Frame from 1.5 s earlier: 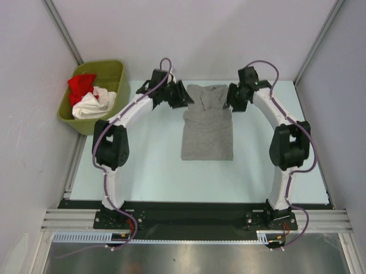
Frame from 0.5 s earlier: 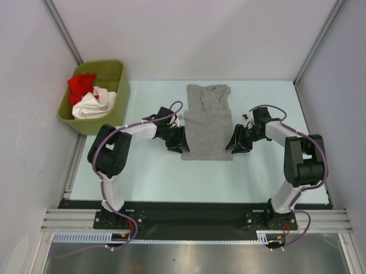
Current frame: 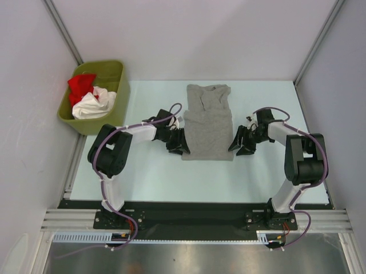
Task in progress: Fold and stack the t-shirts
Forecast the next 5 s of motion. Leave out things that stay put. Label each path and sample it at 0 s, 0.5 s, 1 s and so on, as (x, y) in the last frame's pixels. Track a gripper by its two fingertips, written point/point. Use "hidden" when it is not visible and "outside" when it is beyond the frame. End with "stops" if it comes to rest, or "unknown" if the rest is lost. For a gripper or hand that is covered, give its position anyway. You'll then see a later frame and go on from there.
gray t-shirt: (208, 123) (208, 129) (208, 134) (208, 137) (208, 138) (208, 138) (208, 138) (208, 138) (208, 138) (208, 143) (206, 145)
robot's left gripper: (185, 154)/(190, 153) (186, 157)/(188, 156) (185, 164)/(185, 164) (178, 169)/(184, 167) (183, 133)/(186, 132) (175, 157)/(182, 153) (182, 182)/(188, 173) (186, 179)/(188, 172) (185, 178)/(186, 172) (184, 180)/(184, 180) (183, 189)/(183, 189)
robot's right gripper: (229, 150)/(236, 154) (228, 154)/(231, 156) (233, 161)/(233, 161) (235, 158)/(242, 163) (232, 130)/(234, 131) (232, 148)/(242, 157) (233, 174)/(237, 181) (234, 172)/(237, 180) (232, 171)/(234, 178) (237, 179)/(237, 179) (240, 183)/(240, 183)

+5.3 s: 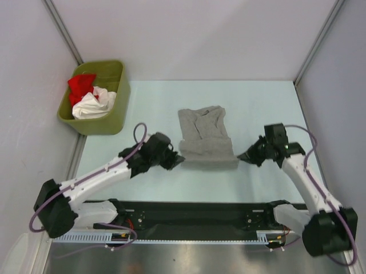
gray t-shirt: (205, 137) (204, 125) stops
robot's left gripper: (183, 159)/(183, 159) (177, 111)/(177, 111) (180, 106)/(180, 106) (179, 107)/(179, 107) (170, 100)/(175, 95) (200, 123)/(205, 121) (185, 133)/(190, 131) (178, 138)/(185, 135) (181, 144)/(187, 141) (186, 140)/(186, 140) (183, 144)/(183, 144)
robot's right gripper: (240, 158)/(240, 158) (226, 102)/(226, 102) (225, 100)/(225, 100) (223, 102)/(223, 102) (231, 89)/(236, 96) (213, 114)/(213, 114) (225, 127)/(225, 128) (228, 125)/(234, 129) (224, 132)/(229, 135) (226, 136)/(226, 136) (231, 137)/(231, 137)

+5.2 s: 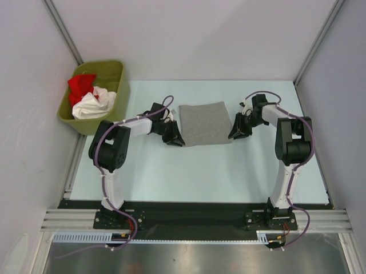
robot's left gripper: (182, 145)/(184, 144) (187, 129)/(189, 128) (200, 135)/(201, 134) (195, 134)/(196, 133) (186, 142)/(188, 141) (217, 144)/(218, 143) (187, 137)/(189, 137) (199, 110)/(200, 109) (182, 103)/(185, 100) (163, 123)/(168, 121) (160, 143)/(165, 141)
robot's right gripper: (230, 138)/(232, 139) (227, 122)/(230, 124) (217, 135)/(217, 135) (221, 132)/(221, 132) (227, 134)/(227, 135) (221, 138)/(222, 139) (233, 135)/(234, 138) (214, 103)/(216, 106) (225, 96)/(227, 102) (226, 103)/(234, 111) (220, 114)/(227, 119)

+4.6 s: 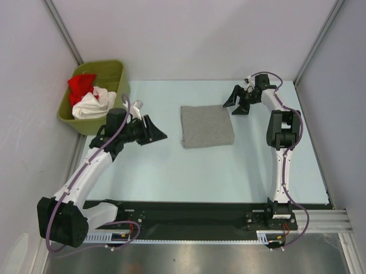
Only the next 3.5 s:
gray t-shirt: (208, 126) (212, 123) (216, 120) (237, 117) (268, 111) (276, 103) (278, 100) (278, 100)
robot's left gripper: (162, 137)/(166, 135) (160, 142)/(165, 140) (164, 144)/(168, 142) (167, 144)/(171, 142) (171, 147)/(174, 144) (172, 149)/(175, 146) (173, 149)/(176, 146) (171, 154)/(174, 151)
robot's right gripper: (224, 107)/(232, 114) (218, 116)/(224, 121) (224, 119)/(224, 120) (257, 116)/(258, 116) (288, 106)/(288, 107) (291, 98)/(291, 98) (290, 95)/(295, 96) (278, 87)/(295, 90)

